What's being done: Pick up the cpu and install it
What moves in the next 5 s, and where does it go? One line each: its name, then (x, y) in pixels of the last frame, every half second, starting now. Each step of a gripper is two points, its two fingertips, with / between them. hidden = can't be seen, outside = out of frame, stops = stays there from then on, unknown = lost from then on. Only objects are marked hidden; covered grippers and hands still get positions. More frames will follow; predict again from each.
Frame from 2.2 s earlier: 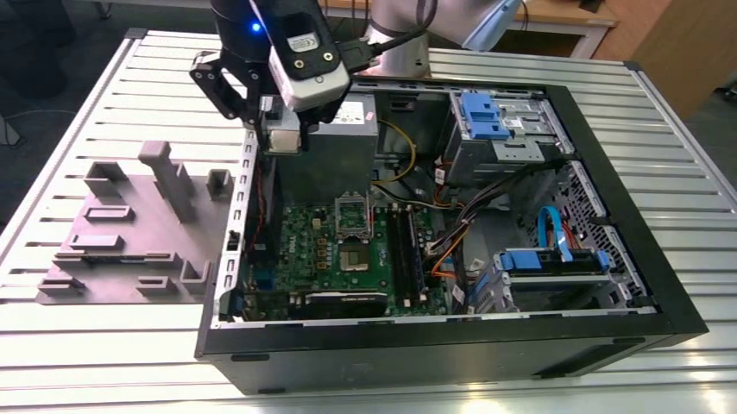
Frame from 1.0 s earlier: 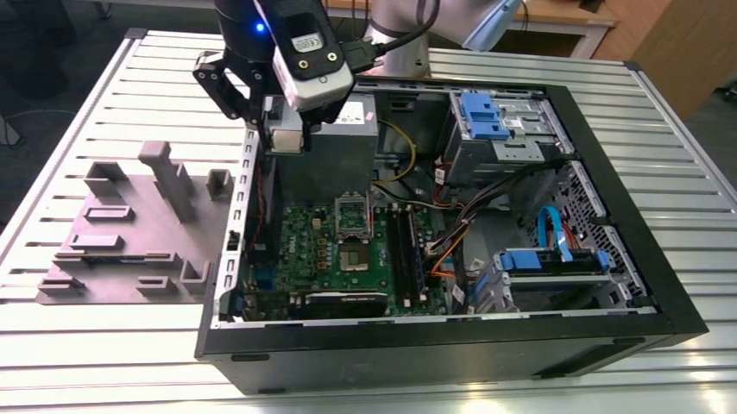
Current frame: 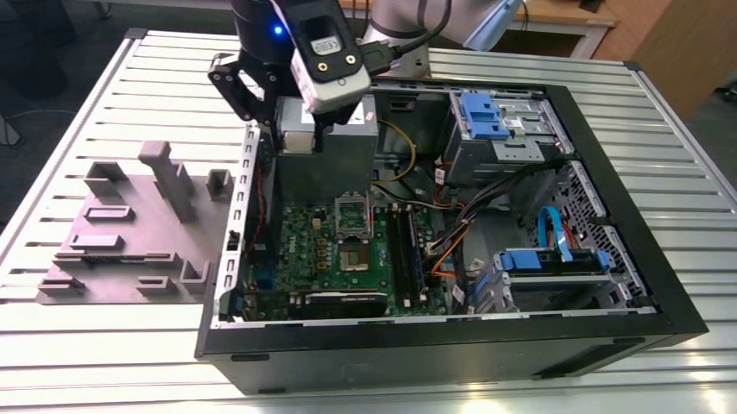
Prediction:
silver CPU chip: (299, 143) (310, 145) (320, 148) (330, 151) (338, 154) (341, 155) (342, 155) (343, 160) (344, 167) (349, 170) (352, 175)
gripper: (321, 152)/(285, 152) (331, 154)/(296, 154) (343, 157)/(309, 156) (353, 160)/(318, 159) (360, 163)/(326, 162) (361, 163)/(328, 162) (362, 164)/(328, 163) (362, 169)/(329, 168) (363, 175)/(331, 174) (368, 179)/(336, 178) (373, 183)/(341, 182)

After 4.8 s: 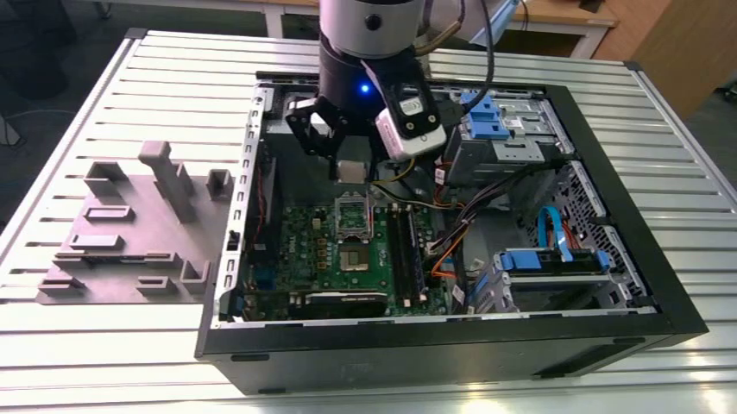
silver CPU chip: (351, 173) (353, 180) (354, 187) (355, 194) (357, 202) (358, 209) (361, 211) stops
gripper: (372, 181)/(340, 180) (373, 187)/(341, 186) (374, 195)/(342, 194) (375, 204)/(343, 204) (376, 214)/(343, 213) (379, 219)/(346, 218) stops

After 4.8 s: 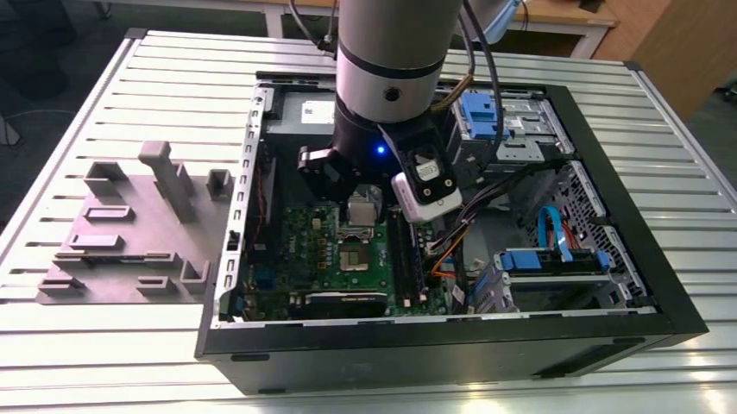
silver CPU chip: (362, 214) (361, 217) (360, 220) (360, 223) (359, 226) (359, 229) stops
gripper: (382, 222)/(350, 221) (381, 226)/(350, 225) (381, 229)/(349, 228) (379, 232)/(348, 231) (380, 233)/(349, 233) (380, 236)/(349, 236) stops

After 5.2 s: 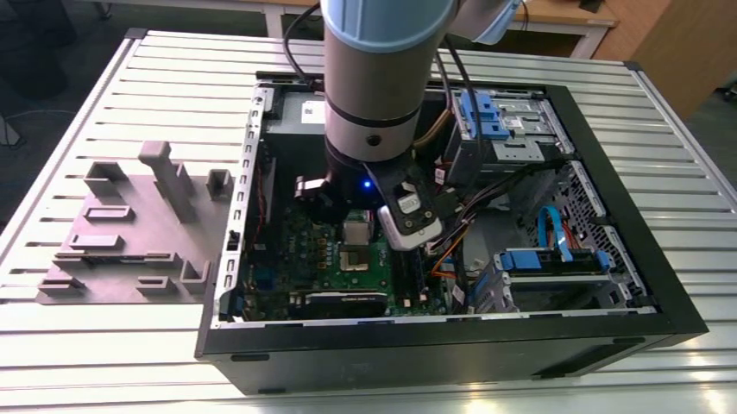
silver CPU chip: (356, 233) (356, 233) (355, 234) (355, 235) (355, 237) (355, 240) (355, 242) (355, 245) stops
gripper: (376, 241)/(346, 241) (376, 241)/(346, 241) (376, 241)/(346, 241) (376, 243)/(346, 243) (375, 246)/(345, 246) (375, 247)/(345, 247) (374, 250)/(345, 250) (374, 252)/(345, 252) (374, 254)/(345, 254) stops

